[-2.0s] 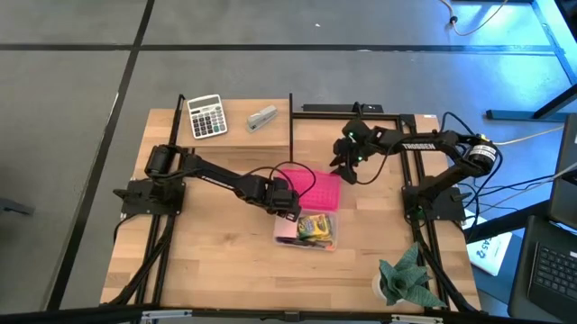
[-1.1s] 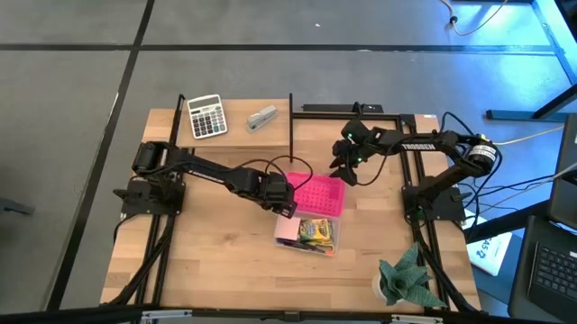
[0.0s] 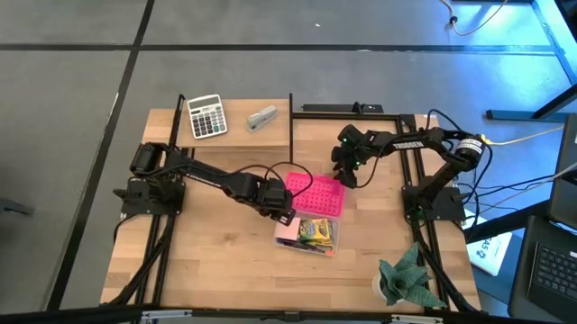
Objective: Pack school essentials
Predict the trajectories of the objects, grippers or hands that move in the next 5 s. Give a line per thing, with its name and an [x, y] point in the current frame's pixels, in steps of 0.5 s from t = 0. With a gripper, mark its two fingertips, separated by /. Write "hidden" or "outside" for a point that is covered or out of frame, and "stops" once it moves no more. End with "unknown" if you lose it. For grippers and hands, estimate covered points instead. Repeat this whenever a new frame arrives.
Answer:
pencil box with pink lid: [311, 214] [311, 214] [311, 214] [309, 218] [307, 221] [306, 224] [305, 225] [305, 226] [304, 227] [301, 230] [295, 234]
robot's right gripper: [334, 180]/[334, 171] [334, 180]/[334, 171] [334, 180]/[334, 171] [333, 187]/[332, 179] [333, 190]/[330, 183] [332, 195]/[329, 188] [333, 187]/[332, 178] [332, 198]/[329, 189] [329, 200]/[326, 191] [325, 203]/[321, 194] [324, 214]/[319, 205]

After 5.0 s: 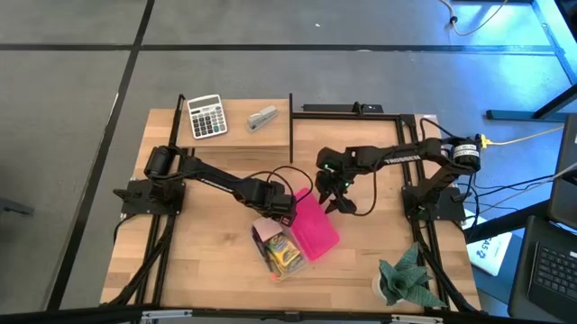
pencil box with pink lid: [295, 234] [291, 237] [287, 239] [286, 239] [282, 240] stops
robot's left gripper: [274, 210]/[279, 213] [274, 210]/[278, 213] [274, 209]/[278, 212] [263, 209]/[267, 212] [254, 189]/[258, 192] [245, 183]/[249, 188] [245, 197]/[248, 201] [255, 216]/[256, 221] [256, 231]/[257, 236] [256, 228]/[256, 234] [254, 226]/[254, 232]
robot's right gripper: [324, 214]/[319, 205] [316, 216]/[310, 208] [309, 221]/[302, 212] [307, 221]/[301, 211] [298, 219]/[292, 209] [286, 229]/[279, 219] [284, 214]/[279, 202] [291, 201]/[288, 188] [309, 211]/[306, 198] [308, 207]/[306, 195] [307, 205]/[305, 192]

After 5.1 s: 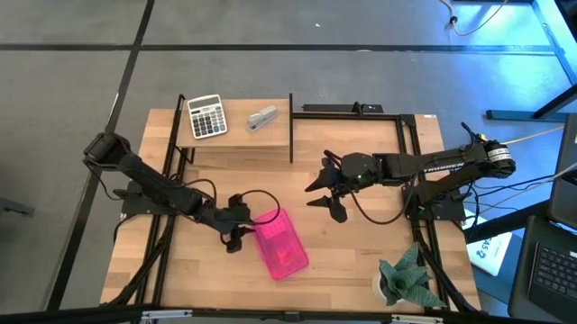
pencil box with pink lid: [279, 244] [286, 246] [286, 243] [284, 243] [291, 232] stops
robot's left gripper: [255, 226]/[255, 231] [262, 226]/[262, 231] [264, 219]/[264, 224] [264, 219]/[264, 224] [263, 219]/[264, 224] [258, 204]/[258, 209] [238, 181]/[238, 182] [222, 169]/[222, 169] [214, 162]/[214, 162] [216, 161]/[216, 161] [221, 162]/[221, 162]
robot's right gripper: [307, 205]/[305, 192] [307, 211]/[305, 198] [298, 234]/[293, 221] [294, 247]/[288, 236] [293, 242]/[288, 230] [301, 205]/[301, 191] [334, 173]/[334, 172] [354, 171]/[354, 171] [369, 166]/[369, 166] [381, 164]/[381, 164] [373, 165]/[373, 165]

